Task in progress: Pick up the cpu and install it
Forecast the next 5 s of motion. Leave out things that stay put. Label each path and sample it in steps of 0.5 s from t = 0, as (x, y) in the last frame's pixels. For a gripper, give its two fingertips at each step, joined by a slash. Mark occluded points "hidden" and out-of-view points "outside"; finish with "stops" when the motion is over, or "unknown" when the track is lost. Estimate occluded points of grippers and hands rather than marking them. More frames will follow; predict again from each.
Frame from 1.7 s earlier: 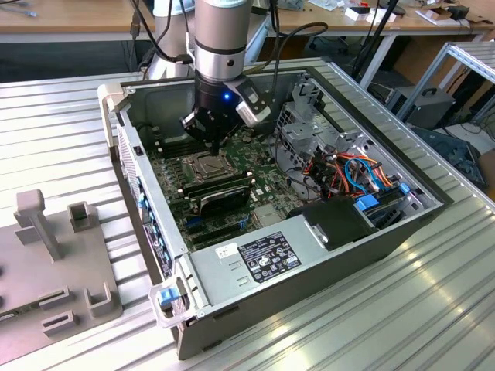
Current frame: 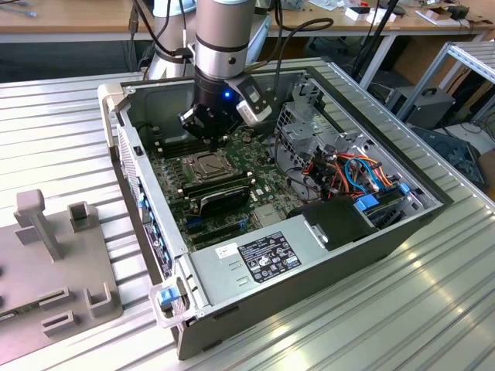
gripper: (212, 148)/(212, 148) (212, 148)/(212, 148) (212, 148)/(212, 148) (212, 148)/(211, 148) (211, 148)/(211, 148) (212, 150)/(212, 150) (215, 154)/(214, 154) (217, 157)/(216, 157) stops

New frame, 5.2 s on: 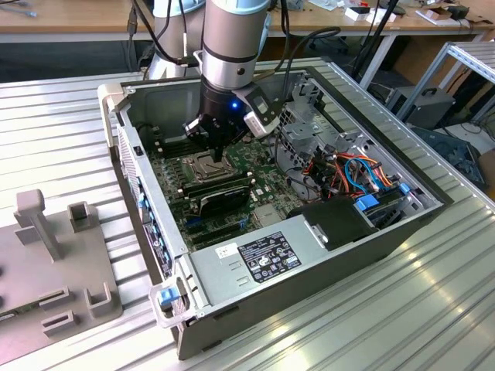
gripper: (217, 157)/(217, 157) (217, 156)/(217, 156) (217, 155)/(217, 155) (217, 155)/(217, 155) (219, 157)/(218, 157) (219, 158)/(219, 158) (216, 160)/(216, 160) (213, 161)/(213, 161) (213, 161)/(212, 161) (212, 162)/(211, 162) (208, 163)/(208, 163)

